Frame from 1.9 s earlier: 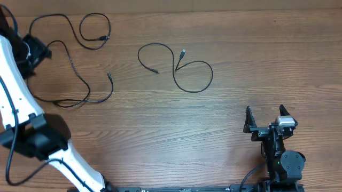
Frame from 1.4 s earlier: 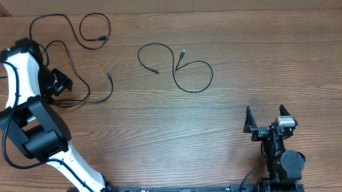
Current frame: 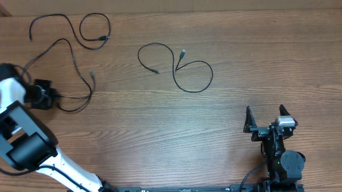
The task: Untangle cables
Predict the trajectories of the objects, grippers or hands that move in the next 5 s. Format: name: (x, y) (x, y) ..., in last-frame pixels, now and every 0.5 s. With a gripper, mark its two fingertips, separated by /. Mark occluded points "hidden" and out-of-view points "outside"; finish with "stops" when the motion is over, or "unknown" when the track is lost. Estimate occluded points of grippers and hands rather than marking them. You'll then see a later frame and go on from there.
long black cable: (56, 78) (48, 75) (48, 75) (48, 75) (48, 75) (48, 75) (48, 74) (52, 71) (59, 68) (57, 69) (46, 78)
robot's left gripper: (61, 95)/(61, 95) (42, 89)/(42, 81) (42, 106)/(48, 87) (48, 116)/(57, 95) (70, 112)/(78, 96) (68, 106)/(74, 90) (65, 102)/(70, 86) (70, 95)/(70, 95) (84, 89)/(84, 89) (81, 91)/(81, 91) (65, 105)/(65, 104)

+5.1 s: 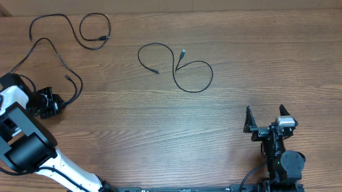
long black cable: (44, 79) (50, 74) (52, 72) stops
robot's left gripper: (65, 104)/(65, 104) (76, 91)/(76, 90) (78, 98)/(75, 80) (65, 101)/(65, 79) (95, 85)/(112, 65) (153, 84)/(178, 81) (167, 87)/(191, 90) (175, 80)/(192, 91) (182, 73)/(196, 89) (184, 82)/(195, 95) (186, 95)/(187, 96)

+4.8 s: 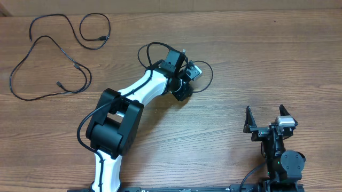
short black USB cable: (176, 67) (175, 70) (174, 74) (174, 74) (174, 74) (174, 74) (174, 72) (173, 71) stops
robot's left gripper: (185, 87)/(191, 94) (192, 102)/(192, 102) (209, 82)/(212, 82) (175, 85)/(184, 94) (171, 82)/(176, 95) (174, 89)/(175, 104) (178, 96)/(178, 100) (179, 97)/(179, 97) (185, 55)/(191, 58) (147, 65)/(173, 65) (151, 86)/(168, 78)

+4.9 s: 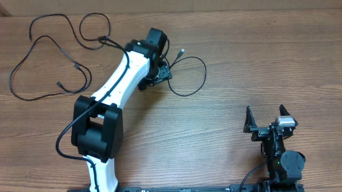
short black USB cable: (172, 70) (172, 70) (171, 70) (171, 71) (169, 73) (167, 74) (165, 76) (163, 76) stops
robot's left gripper: (147, 85)/(165, 78) (161, 89)/(175, 82) (161, 92)/(174, 85) (160, 91)/(169, 87) (160, 94)/(163, 93) (162, 92)/(162, 92) (156, 94)/(156, 94) (155, 76)/(155, 76) (139, 83)/(164, 76) (140, 95)/(157, 90) (146, 97)/(160, 94)

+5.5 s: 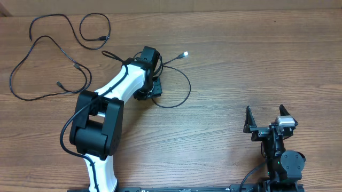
short black USB cable: (162, 77) (162, 77) (162, 77) (162, 78) (165, 77) (170, 75) (181, 77) (194, 95) (194, 104) (184, 108) (183, 111)
robot's left gripper: (147, 97)/(156, 95) (147, 97)/(156, 96) (148, 98)/(155, 98) (152, 99)/(152, 99) (158, 93)/(159, 93) (164, 80)/(165, 80) (167, 73)/(167, 73) (182, 87)/(182, 88) (169, 95)/(169, 95) (168, 96)/(168, 96) (157, 100)/(175, 102)

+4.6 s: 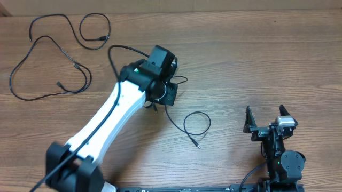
short black USB cable: (182, 109) (184, 112) (184, 114) (184, 114) (184, 114) (184, 114) (186, 113) (187, 112) (193, 107) (193, 94) (161, 95)
robot's left gripper: (167, 97)/(167, 97) (157, 103)/(176, 105) (164, 121)/(182, 123) (160, 138)/(183, 133) (173, 145)/(192, 135) (172, 146)/(186, 136) (180, 141)/(184, 138) (184, 137)/(184, 137) (188, 103)/(188, 103) (182, 79)/(182, 79) (144, 83)/(144, 83)

